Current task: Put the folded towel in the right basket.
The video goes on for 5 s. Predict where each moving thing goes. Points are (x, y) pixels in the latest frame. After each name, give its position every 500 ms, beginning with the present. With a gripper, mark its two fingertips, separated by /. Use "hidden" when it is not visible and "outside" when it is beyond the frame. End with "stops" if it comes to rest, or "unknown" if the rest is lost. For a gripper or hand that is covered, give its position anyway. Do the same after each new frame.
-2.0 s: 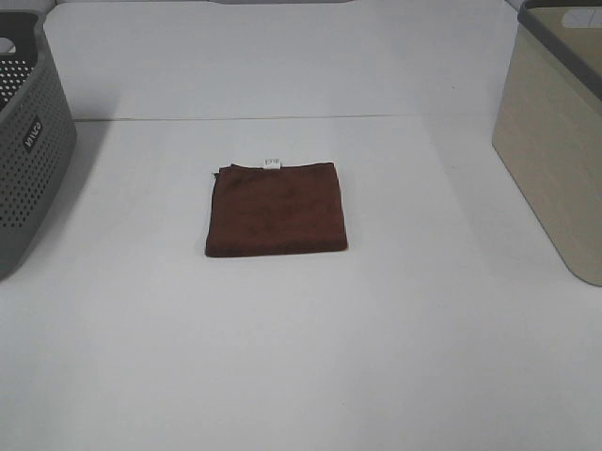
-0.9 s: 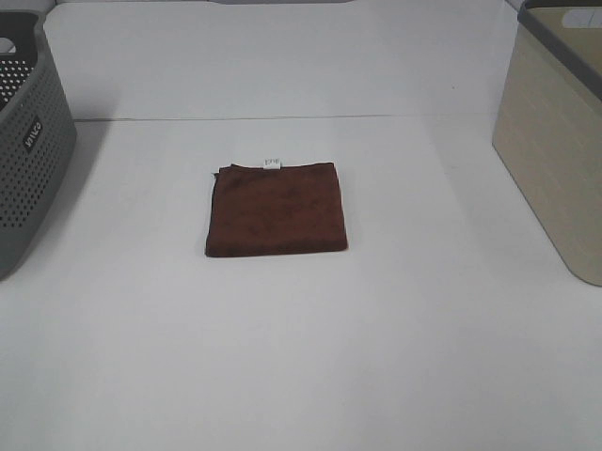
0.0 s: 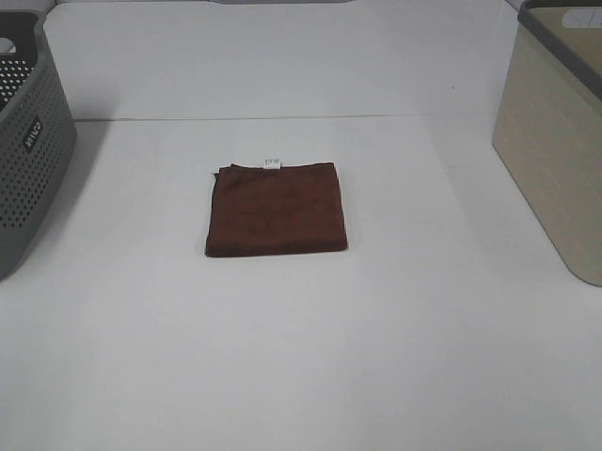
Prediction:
black robot gripper: outside outside outside outside outside outside (539, 220)/(587, 229) (432, 203)/(483, 211) (368, 196)/(418, 205) (341, 198)/(386, 209) (314, 200)/(355, 214)

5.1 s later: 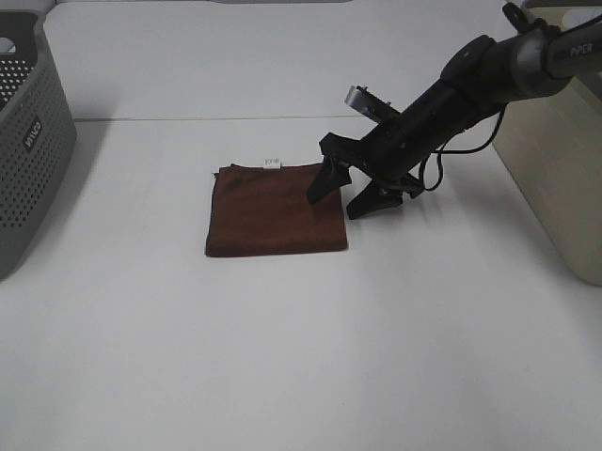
folded brown towel: (277, 210) (282, 207) (290, 201) (354, 151) (458, 57) (544, 40) (590, 40) hidden hidden hidden hidden
black robot gripper: (310, 200)/(351, 214) (310, 184)/(339, 196) (317, 169)/(329, 173) (330, 142)/(336, 144) outside outside outside outside outside outside outside

